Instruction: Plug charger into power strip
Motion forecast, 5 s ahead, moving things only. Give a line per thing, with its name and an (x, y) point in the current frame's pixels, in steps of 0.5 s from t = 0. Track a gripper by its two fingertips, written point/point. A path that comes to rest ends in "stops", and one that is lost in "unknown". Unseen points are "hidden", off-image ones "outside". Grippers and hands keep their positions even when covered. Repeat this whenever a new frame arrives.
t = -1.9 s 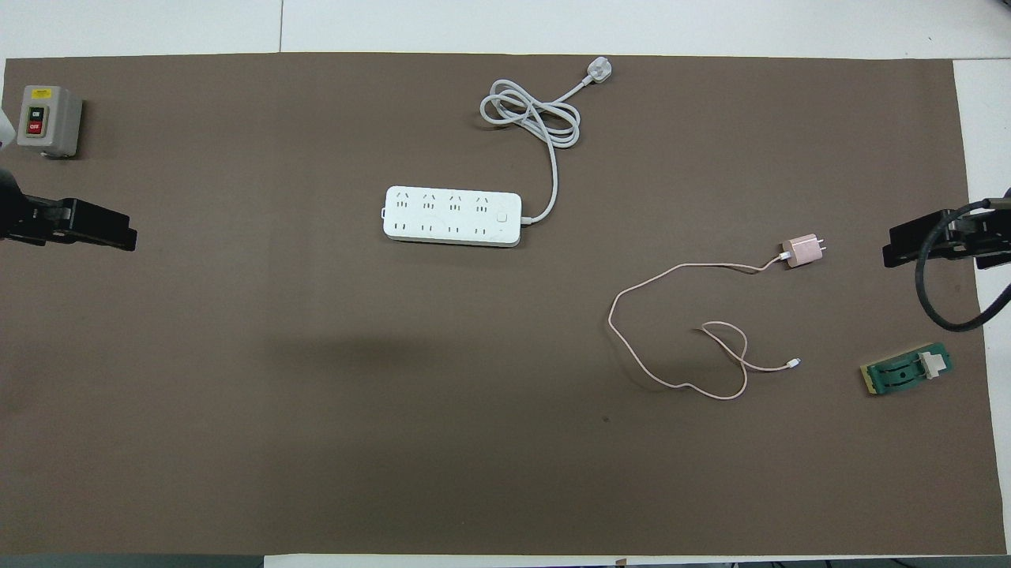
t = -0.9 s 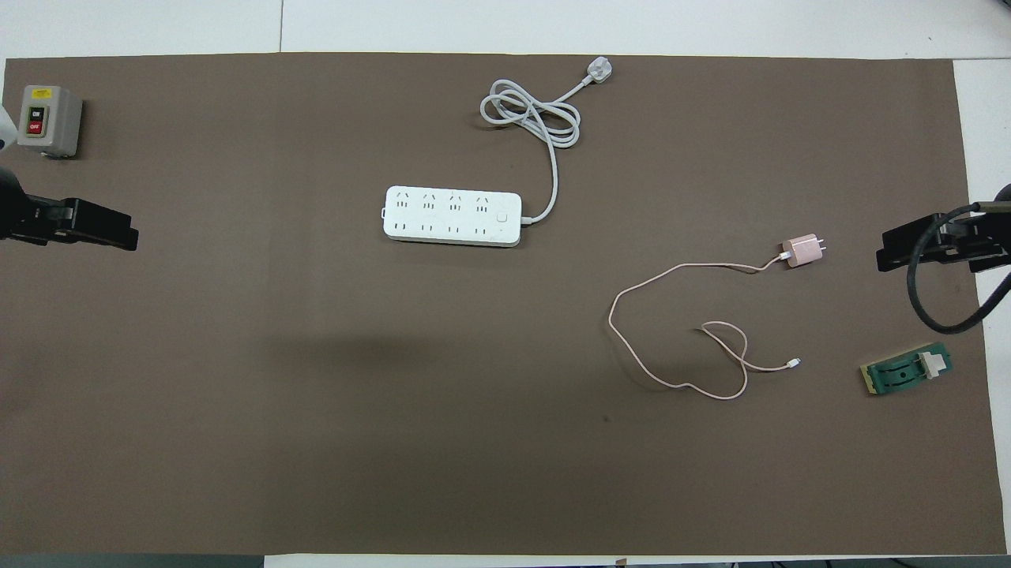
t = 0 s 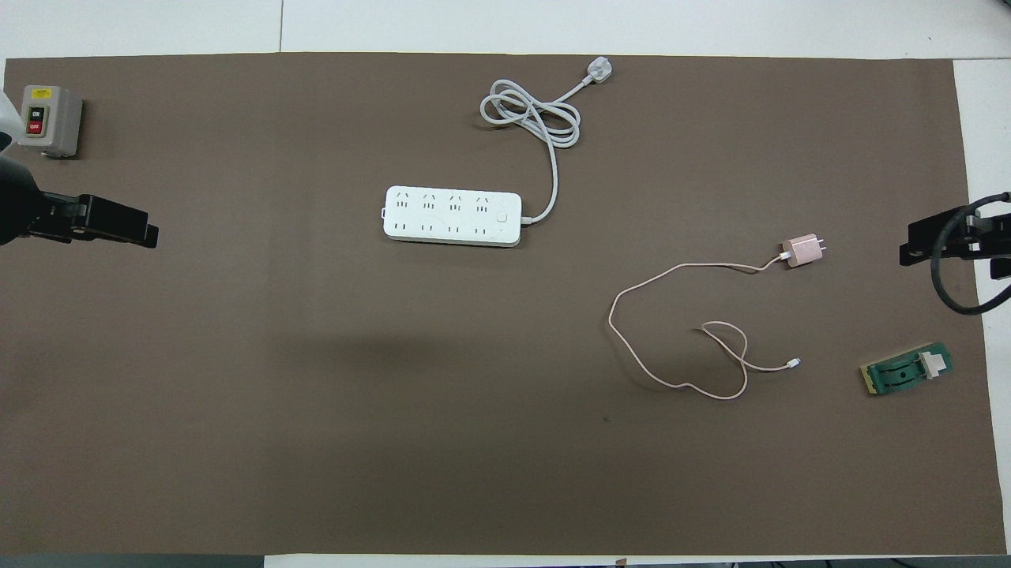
pink charger with cable: (802, 251) (802, 251) (802, 251) (802, 251) (802, 251) (802, 251) (802, 251) (802, 251) (801, 258) (784, 236) (729, 217)
robot's left gripper: (149, 237)/(69, 233) (186, 230)/(123, 235) (241, 223)/(203, 238) (236, 147)/(222, 183) (273, 112)/(281, 151) (381, 109)/(391, 141) (379, 176)/(389, 194) (387, 242)/(402, 248) (414, 277)/(428, 285) (444, 287)/(453, 297) (450, 281)/(461, 294)
robot's right gripper: (991, 269)/(906, 254) (887, 297)/(838, 238) (833, 282)/(814, 218) (811, 271)/(802, 210) (811, 265)/(800, 207) (818, 274)/(804, 219) (816, 286)/(800, 235) (816, 281)/(800, 231) (802, 271)/(794, 245) (787, 249)/(779, 222) (727, 224)/(719, 192)

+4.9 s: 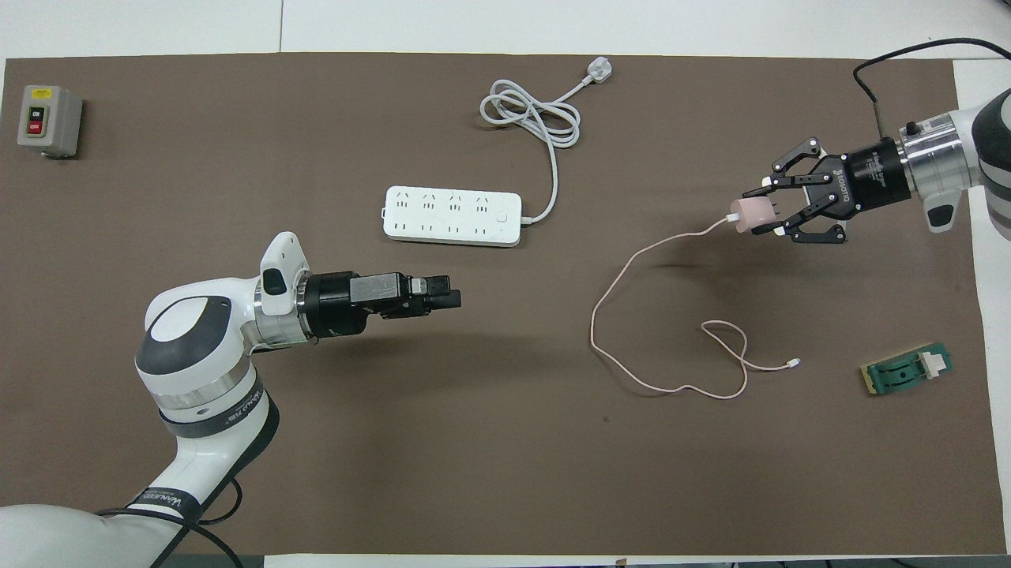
pink charger with cable: (753, 213) (661, 229) (582, 260) (523, 286) (512, 288) (514, 282) stops
robot's left gripper: (447, 283)/(457, 295) (451, 271)/(463, 284) (453, 262)/(466, 277) (470, 261)/(481, 276) (475, 259)/(481, 272) (483, 255)/(483, 268) (491, 254)/(487, 264) (496, 264)/(488, 272) (501, 272)/(489, 278) (504, 264)/(493, 269) (504, 264)/(493, 270)
robot's right gripper: (751, 229)/(743, 199) (655, 238)/(649, 204) (582, 281)/(580, 244) (509, 308)/(510, 271) (505, 306)/(507, 270) (508, 300)/(511, 264) stops

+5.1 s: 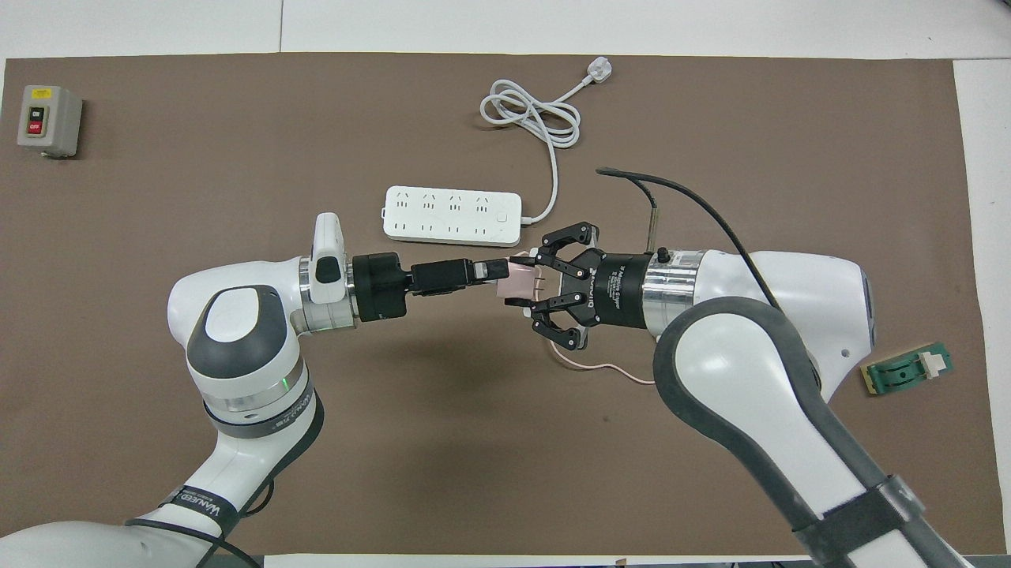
pink charger with cable: (517, 281) (517, 281) (518, 279) (519, 278) (517, 276) (486, 256) (372, 223) (193, 219) (111, 223) (112, 223) (117, 211)
robot's left gripper: (505, 264)/(493, 270) (509, 264)/(499, 269) (513, 266)/(504, 268) (518, 267)/(513, 267) (518, 267)/(513, 267) (493, 243)/(489, 245) (382, 207)/(379, 216) (191, 205)/(177, 213) (109, 208)/(87, 216) (116, 206)/(92, 214) (121, 197)/(98, 206)
robot's right gripper: (510, 299)/(513, 263) (510, 299)/(513, 263) (511, 298)/(515, 262) (513, 297)/(517, 261) (513, 297)/(517, 261) (520, 312)/(528, 240) (549, 312)/(539, 241) (669, 301)/(629, 245) (777, 295)/(713, 266) (873, 276)/(796, 266) (929, 266)/(853, 248)

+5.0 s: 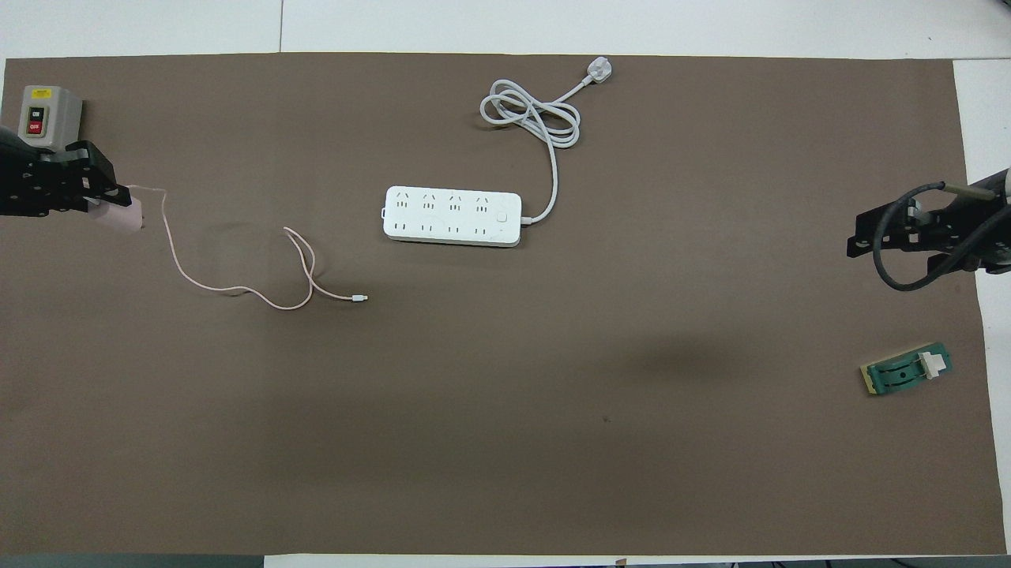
pink charger with cable: (117, 211) (103, 198) (99, 208) (207, 179) (312, 170) (369, 181) (387, 196) (387, 208) hidden hidden hidden
robot's left gripper: (121, 197)/(98, 206) (99, 176)/(77, 191) (78, 196)/(59, 217) (206, 158)/(197, 180) (308, 158)/(304, 178) (367, 167)/(364, 187) (380, 181)/(377, 201) (373, 197)/(371, 216) (377, 204)/(374, 222) (389, 206)/(386, 224) (389, 207)/(386, 225)
robot's right gripper: (929, 266)/(853, 248) (958, 275)/(879, 256) (954, 273)/(875, 254) (970, 258)/(891, 243) (987, 249)/(908, 241) stops

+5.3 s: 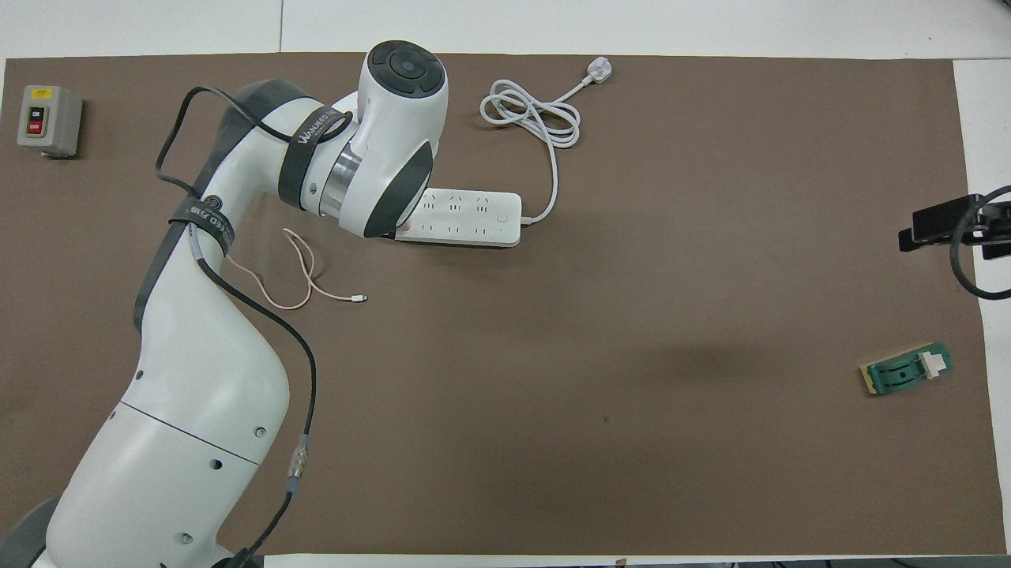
robot's left gripper: (389, 207)/(386, 225) (390, 208)/(388, 226) (390, 208)/(388, 226) (390, 208)/(388, 226) (391, 210)/(388, 228) (391, 207)/(387, 226) (380, 165)/(366, 221) (325, 141)/(291, 203) (198, 131)/(134, 185) (61, 167)/outside (78, 197)/outside
robot's right gripper: (985, 249)/(906, 241) (985, 249)/(906, 241) (985, 249)/(906, 241) (985, 249)/(906, 241) (985, 249)/(906, 241) (985, 249)/(906, 241) (985, 249)/(906, 241) (985, 249)/(906, 241) (985, 249)/(906, 241) (990, 248)/(911, 240) (1001, 237)/(922, 228)

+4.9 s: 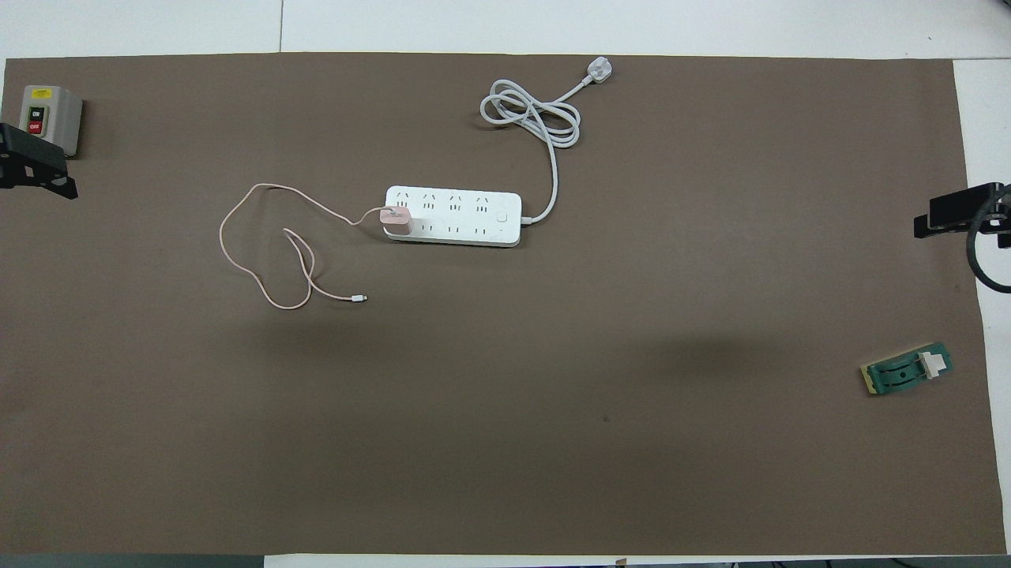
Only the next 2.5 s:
robot's left gripper: (66, 191)/outside (94, 237)/(10, 256) (95, 246)/(10, 260) (101, 246)/(17, 260) (106, 245)/(23, 259) (117, 244)/(35, 258)

